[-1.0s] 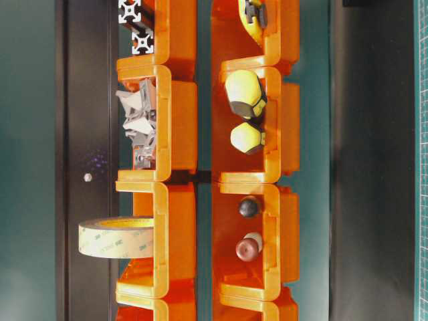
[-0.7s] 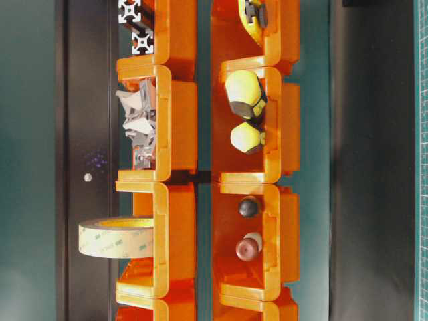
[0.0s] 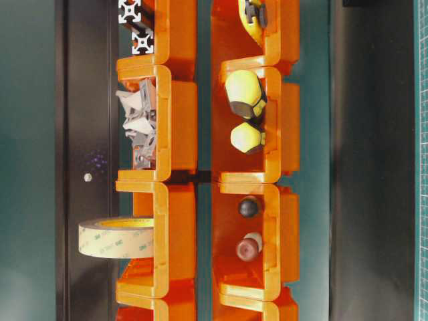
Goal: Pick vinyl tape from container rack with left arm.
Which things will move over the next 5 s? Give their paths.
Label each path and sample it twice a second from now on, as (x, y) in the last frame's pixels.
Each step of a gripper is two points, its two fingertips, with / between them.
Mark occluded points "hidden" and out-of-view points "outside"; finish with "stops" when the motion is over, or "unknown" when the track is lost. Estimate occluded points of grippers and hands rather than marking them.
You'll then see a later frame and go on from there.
red vinyl tape roll: hidden hidden hidden hidden hidden hidden (13, 310) (161, 268) (304, 227) (400, 202) hidden
black robot gripper: outside outside outside outside outside outside outside outside (299, 239)/(313, 262) (403, 219)/(407, 245) (427, 211)/(427, 247)

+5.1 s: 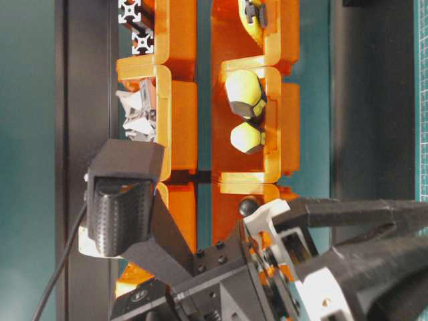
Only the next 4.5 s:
black robot gripper: (427, 211)/(427, 249) (343, 203)/(384, 242) outside outside outside outside outside outside outside outside

